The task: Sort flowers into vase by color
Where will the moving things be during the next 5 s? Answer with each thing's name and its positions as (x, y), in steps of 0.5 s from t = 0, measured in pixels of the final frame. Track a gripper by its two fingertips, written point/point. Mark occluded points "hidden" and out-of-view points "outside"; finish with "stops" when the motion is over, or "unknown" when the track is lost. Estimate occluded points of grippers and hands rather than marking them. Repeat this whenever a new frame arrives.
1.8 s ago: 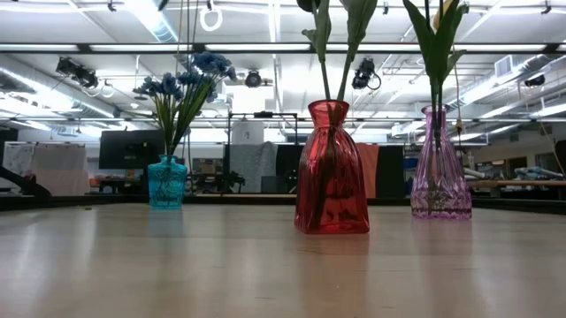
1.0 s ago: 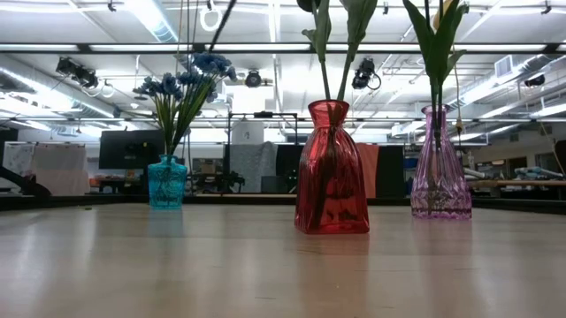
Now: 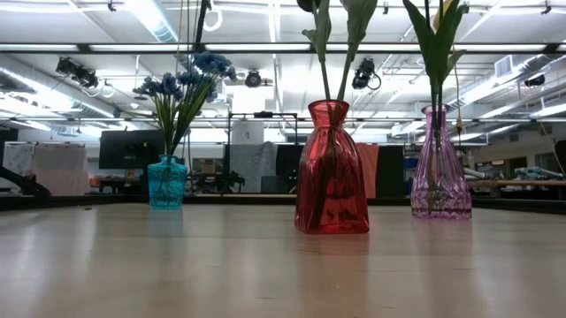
large blue flower bunch: (201, 22) (214, 28) (217, 29) (218, 30) (189, 34) (160, 38) (153, 51) (159, 66) (163, 78) (166, 92) (170, 107)
robot's left gripper: outside outside outside outside outside outside (157, 50)/(158, 50) (170, 68)/(172, 68) (173, 85)/(174, 85) (171, 117)/(172, 117) (173, 136)/(174, 135)

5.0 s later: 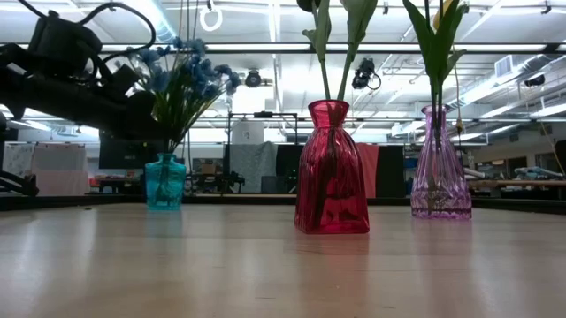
large blue flower bunch: (170, 107) (174, 106) (178, 104) (179, 101) (170, 89) (161, 77) (158, 83) (161, 83) (164, 84) (166, 85) (170, 86)
robot's left gripper: (173, 136)/(174, 135) (174, 144)/(175, 144) (176, 142)/(182, 140) (177, 122)/(183, 119) (164, 89)/(165, 82) (151, 67)/(150, 59) (142, 86)/(144, 79) (136, 59)/(136, 50) outside (129, 1)/outside (133, 3)/outside
robot's right gripper: outside outside outside outside outside outside outside outside outside outside outside/(493, 15)

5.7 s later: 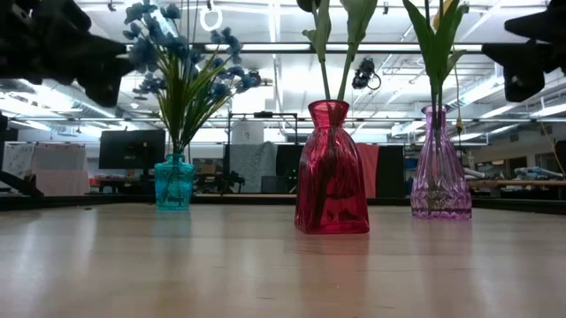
large blue flower bunch: (175, 87) (171, 87) (167, 87) (167, 88) (168, 89) (170, 91) (166, 91) stops
robot's left gripper: (137, 61)/(123, 46) (116, 97)/(98, 83) (113, 65)/(95, 44) (126, 67)/(109, 48) (127, 64)/(110, 46) (122, 71)/(104, 52) (61, 42)/(29, 10) (48, 11)/outside (55, 13)/outside stops
robot's right gripper: (510, 25)/(486, 47) (495, 25)/(478, 47) (498, 7)/(480, 32) stops

